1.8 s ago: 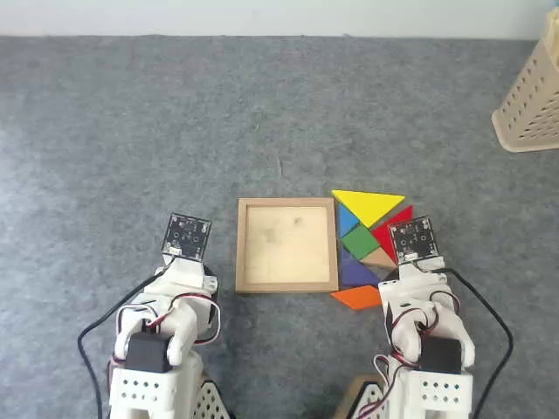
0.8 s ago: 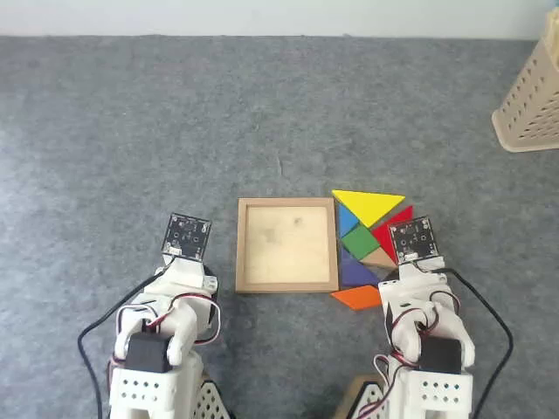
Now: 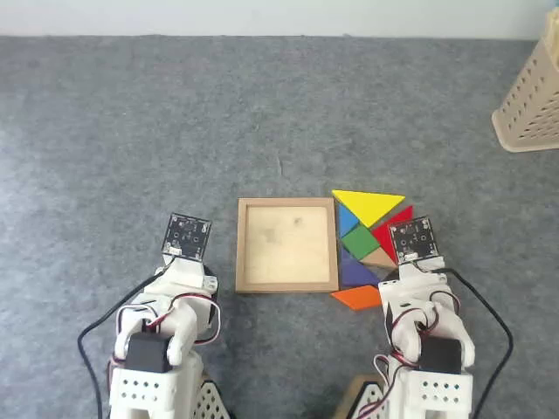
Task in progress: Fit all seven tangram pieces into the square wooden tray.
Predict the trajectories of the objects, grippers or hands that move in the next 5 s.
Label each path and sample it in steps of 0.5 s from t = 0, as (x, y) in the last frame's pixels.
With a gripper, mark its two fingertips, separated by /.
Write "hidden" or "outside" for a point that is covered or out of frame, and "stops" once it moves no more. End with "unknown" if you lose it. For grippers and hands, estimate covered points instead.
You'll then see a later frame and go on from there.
large red triangle: (396, 237) (396, 237) (396, 237) (396, 237) (396, 237) (396, 237) (397, 237) (400, 236) (402, 235) (404, 233) (406, 232)
right gripper: (401, 274)/(408, 272) (428, 270)/(435, 270) (410, 245)/(417, 245) (372, 218)/(379, 217) (376, 231)/(383, 230) (392, 220)/(399, 220) (385, 216)/(393, 215) (384, 225)/(394, 225) (387, 221)/(405, 223) (388, 214)/(418, 221) (391, 213)/(423, 223)

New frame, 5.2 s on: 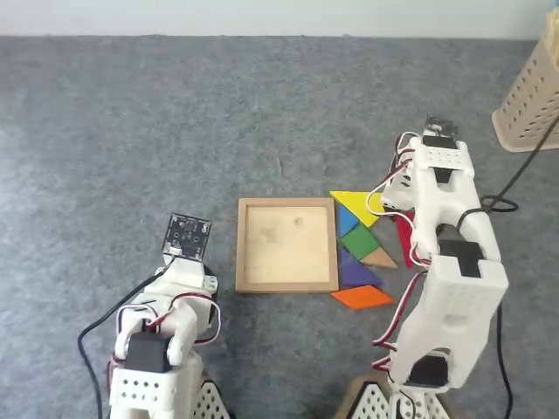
large red triangle: (407, 232) (404, 234) (383, 215) (298, 233) (269, 240) (277, 239) (270, 241) (255, 249) stops
right gripper: (393, 215)/(423, 224) (403, 221)/(413, 225) (379, 201)/(390, 204) (292, 223)/(304, 222) (273, 231)/(286, 227) (299, 230)/(314, 224) (291, 235)/(300, 232) (292, 237)/(300, 233) (359, 197)/(369, 193) (370, 206)/(385, 190) (380, 215)/(400, 188)

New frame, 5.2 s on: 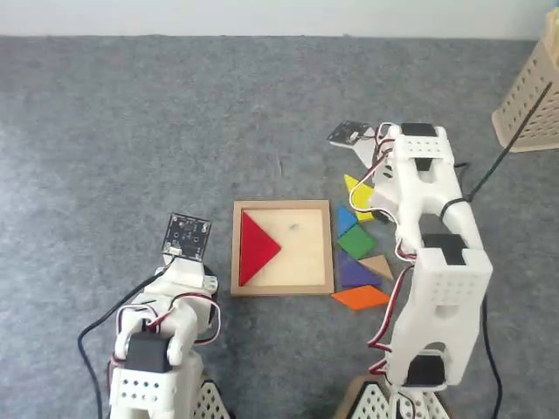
large yellow triangle: (369, 202) (376, 203) (386, 203) (390, 203) (397, 202) (398, 204) (398, 205) (397, 205) (396, 205) (396, 204) hidden
right gripper: (384, 219)/(406, 188) (381, 220)/(405, 186) (370, 219)/(397, 188) (373, 217)/(400, 191) (383, 210)/(409, 194) (375, 216)/(403, 192) (368, 220)/(397, 193) (367, 218)/(395, 194) (369, 211)/(391, 194) (361, 208)/(375, 198) (333, 214)/(344, 205)

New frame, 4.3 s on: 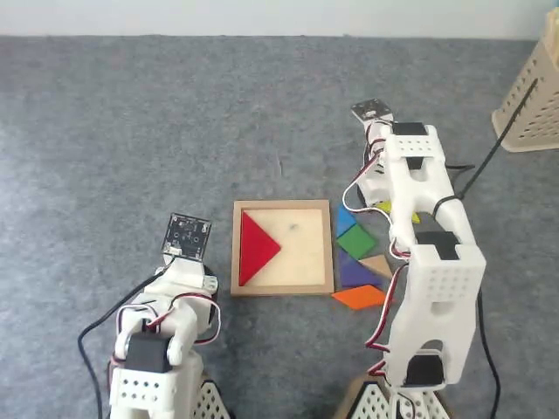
large yellow triangle: (396, 204) hidden hidden (295, 217) (295, 217) (294, 216) (293, 215) (293, 215) (293, 215) (292, 215) (282, 223)
right gripper: (373, 206)/(387, 196) (344, 212)/(356, 202) (315, 217)/(325, 209) (291, 230)/(296, 217) (286, 232)/(289, 216) (290, 228)/(293, 209) (294, 223)/(297, 202) (312, 215)/(317, 202) (329, 207)/(337, 203) (317, 210)/(325, 206) (300, 223)/(308, 217)

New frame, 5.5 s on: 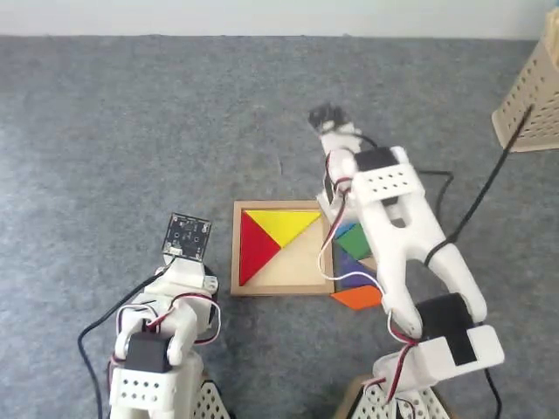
orange parallelogram: (362, 298) (361, 298) (358, 298) (356, 296) (373, 285) (385, 278) (385, 278) hidden hidden hidden hidden
green square: (356, 242) hidden (356, 242) hidden (359, 235) hidden hidden (359, 230) (359, 230) hidden (359, 230)
purple triangle: (355, 272) (355, 272) (355, 272) (352, 269) (351, 263) (352, 260) (351, 260) (352, 255) stops
right gripper: (339, 216)/(347, 212) (356, 257)/(363, 250) (361, 283)/(366, 274) (365, 283)/(369, 274) (385, 268)/(392, 260) (392, 271)/(399, 261) (383, 285)/(389, 271) (382, 274)/(393, 253) stops

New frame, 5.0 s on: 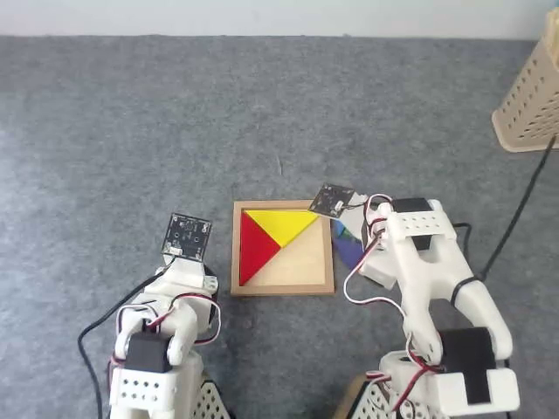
orange parallelogram: hidden hidden (373, 277) (374, 272) (384, 265) (388, 264) (387, 261) (388, 260) (388, 259) (382, 258) (388, 264)
right gripper: (383, 273)/(394, 250) (366, 274)/(377, 249) (367, 287)/(374, 260) (367, 283)/(372, 256) (382, 280)/(387, 252) (392, 275)/(395, 247) (389, 273)/(391, 244) (379, 264)/(391, 237) (372, 253)/(394, 234) (371, 252)/(394, 238) (377, 253)/(397, 242)

